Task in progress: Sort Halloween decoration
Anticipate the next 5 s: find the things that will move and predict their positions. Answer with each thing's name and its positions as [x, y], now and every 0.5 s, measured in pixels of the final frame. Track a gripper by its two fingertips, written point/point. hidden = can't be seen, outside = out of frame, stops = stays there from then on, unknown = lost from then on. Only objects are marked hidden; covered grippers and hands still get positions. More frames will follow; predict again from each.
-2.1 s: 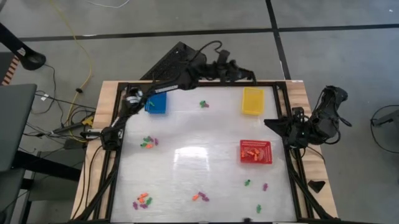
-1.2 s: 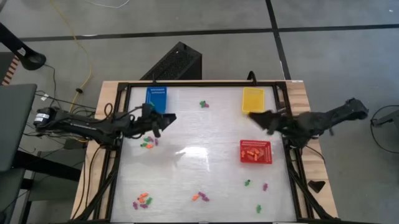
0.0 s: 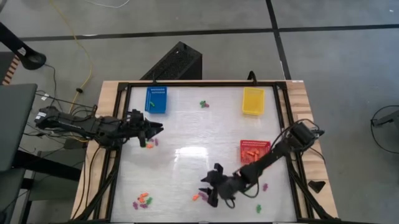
orange toy decoration: [195, 197] [195, 197] [194, 197] [196, 194] [199, 182] [195, 171] stops
robot's left gripper: [163, 125]/[163, 129] [163, 129]/[163, 133] [165, 133]/[165, 136] [165, 133]/[166, 136] [165, 129]/[165, 132] [164, 127]/[165, 130] [164, 127]/[165, 130] [164, 127]/[165, 130] [164, 126]/[165, 129] [163, 123]/[164, 127] [163, 122]/[163, 126]
robot's right gripper: [199, 191]/[201, 183] [202, 198]/[203, 190] [198, 202]/[198, 194] [203, 199]/[203, 198] [200, 178]/[201, 176] [197, 172]/[197, 171] [199, 175]/[203, 166] [206, 170]/[210, 165] [204, 169]/[204, 169] [195, 163]/[195, 163] [198, 165]/[201, 158]

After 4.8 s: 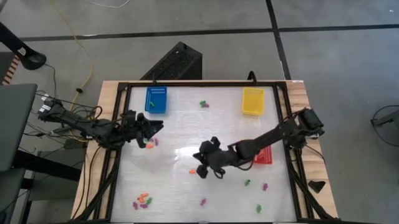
robot's right gripper: [194, 159]/[195, 157] [196, 177]/[200, 167] [197, 178]/[202, 169] [206, 176]/[208, 175] [196, 174]/[197, 173] [195, 137]/[196, 136] [240, 100]/[241, 100] [249, 96]/[250, 96] [242, 95]/[248, 94] [220, 127]/[223, 121] [205, 162]/[205, 154]

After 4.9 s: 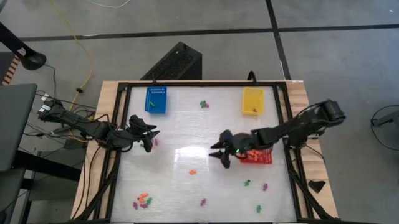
orange toy decoration: [193, 172] [193, 172] [190, 171] [204, 157] [219, 143] [232, 141] [244, 147] [254, 152] [251, 153] stops
robot's left gripper: [158, 127]/[160, 131] [158, 127]/[160, 131] [158, 127]/[160, 131] [158, 127]/[160, 131] [159, 127]/[161, 131] [161, 123]/[163, 126] [161, 123]/[163, 125] [151, 128]/[154, 130] [156, 141]/[162, 142] [155, 142]/[161, 143] [161, 138]/[164, 138]
robot's right gripper: [208, 156]/[209, 149] [191, 175]/[191, 167] [192, 177]/[192, 169] [195, 174]/[195, 172] [208, 147]/[208, 145] [239, 143]/[241, 142] [250, 151]/[251, 150] [245, 156]/[255, 150] [244, 147]/[251, 142] [250, 136]/[255, 131] [253, 133]/[256, 127]

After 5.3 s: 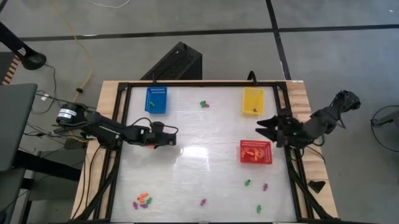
purple toy decoration: hidden hidden [237, 116] [252, 110] hidden [252, 110] stops
robot's left gripper: [170, 141]/[171, 141] [200, 127]/[200, 127] [240, 111]/[240, 111] [252, 102]/[252, 102] [246, 103]/[247, 103] [252, 100]/[253, 100] [236, 87]/[237, 88] [181, 122]/[183, 124] [160, 131]/[163, 134] [154, 138]/[156, 142] [164, 140]/[164, 140]
robot's right gripper: [254, 129]/[256, 122] [258, 125]/[258, 118] [265, 119]/[263, 110] [278, 112]/[274, 103] [278, 113]/[274, 104] [278, 114]/[273, 104] [275, 117]/[271, 107] [273, 118]/[270, 108] [274, 113]/[271, 105] [275, 109]/[273, 101] [275, 105]/[273, 98]

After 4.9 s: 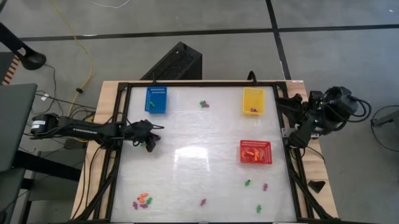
purple toy decoration: hidden [199, 125] [220, 119] [254, 109] [251, 109] stops
robot's left gripper: [157, 142]/[157, 142] [178, 128]/[178, 128] [237, 115]/[237, 115] [255, 108]/[255, 108] [251, 107]/[251, 107] [252, 103]/[254, 105] [241, 96]/[241, 97] [191, 114]/[191, 117] [150, 152]/[151, 154] [142, 180]/[142, 183] [144, 192]/[144, 198]
robot's right gripper: [275, 106]/[273, 99] [274, 98]/[274, 92] [276, 98]/[275, 91] [277, 101]/[275, 93] [278, 104]/[275, 97] [278, 105]/[275, 97] [273, 109]/[271, 101] [272, 110]/[270, 101] [271, 107]/[270, 99] [270, 104]/[270, 97] [271, 103]/[271, 96]

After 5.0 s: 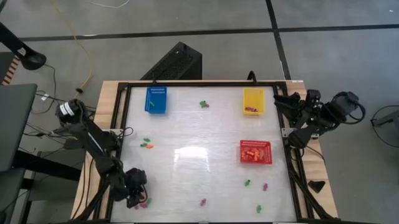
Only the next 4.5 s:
orange toy decoration: [144, 195] hidden hidden hidden hidden [250, 153] [249, 155] stops
green toy decoration: [149, 201] [150, 204] [158, 189] [159, 188] [159, 188] [159, 188] [159, 188] [159, 188] [159, 188] hidden
robot's left gripper: [144, 192]/[144, 198] [145, 201]/[145, 201] [160, 184]/[160, 185] [194, 162]/[194, 162] [244, 154]/[244, 154] [250, 153]/[251, 156] [241, 138]/[241, 143] [191, 157]/[193, 161] [165, 174]/[169, 174] [156, 193]/[161, 194]
robot's right gripper: [271, 103]/[271, 96] [273, 101]/[272, 95] [273, 101]/[272, 95] [274, 103]/[272, 96] [277, 103]/[273, 96] [291, 107]/[281, 99] [287, 111]/[278, 103] [282, 117]/[275, 107] [278, 111]/[274, 102] [278, 112]/[274, 103]

